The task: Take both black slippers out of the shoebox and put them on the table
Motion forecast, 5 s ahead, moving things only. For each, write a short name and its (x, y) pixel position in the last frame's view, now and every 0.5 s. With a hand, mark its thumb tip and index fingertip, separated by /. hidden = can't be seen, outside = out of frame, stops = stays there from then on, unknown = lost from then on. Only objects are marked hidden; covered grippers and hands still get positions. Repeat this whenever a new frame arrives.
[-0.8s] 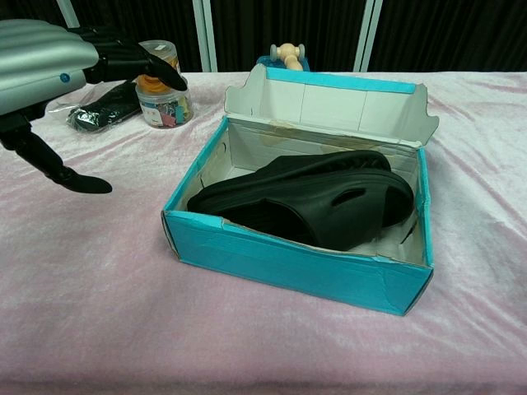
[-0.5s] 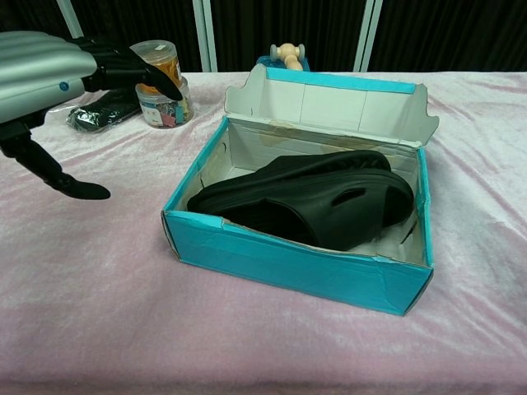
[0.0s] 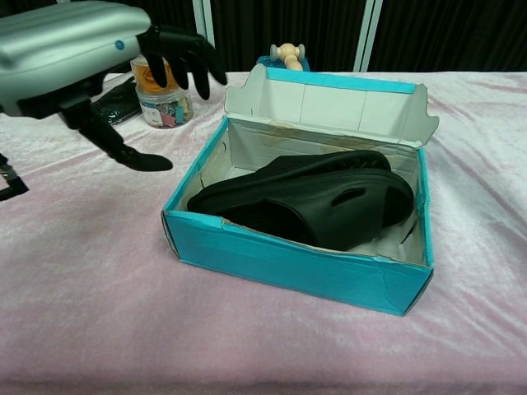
black slipper: (305, 208) (305, 208) (305, 208) (305, 208) (305, 208) (312, 194) (320, 165) (283, 106) (149, 74) (4, 108) (21, 173)
five-fingered robot hand: (170, 165)/(224, 81) (260, 189)/(306, 100) (330, 210)/(371, 119) (337, 222)/(380, 137) (341, 239)/(392, 155) (358, 209)/(385, 142) (373, 159)/(378, 95) (341, 67)/(335, 21) (205, 31)/(201, 13) (56, 95)/(61, 39) (122, 102)/(136, 16)

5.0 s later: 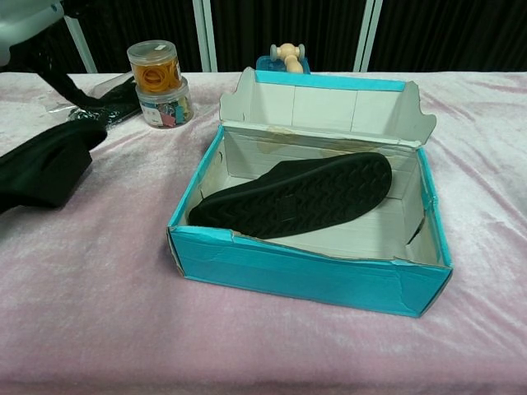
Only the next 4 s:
black slipper: (21, 173) (46, 198) (51, 209) (53, 210) (54, 211) (54, 211) (54, 211) (54, 211) (52, 207)
black slipper: (291, 196) (291, 196) (291, 196) (291, 196) (308, 198) (320, 152) (174, 79) (74, 118) (84, 138)
turquoise shoebox: (315, 196) (315, 196) (315, 196) (315, 196) (319, 198) (328, 200) (333, 201) stops
five-fingered robot hand: (122, 102)/(136, 16) (212, 122)/(234, 30) (294, 191)/(319, 104) (308, 213)/(331, 133) (333, 211)/(347, 150) (347, 149)/(345, 88) (209, 47)/(202, 11) (113, 92)/(102, 42) outside

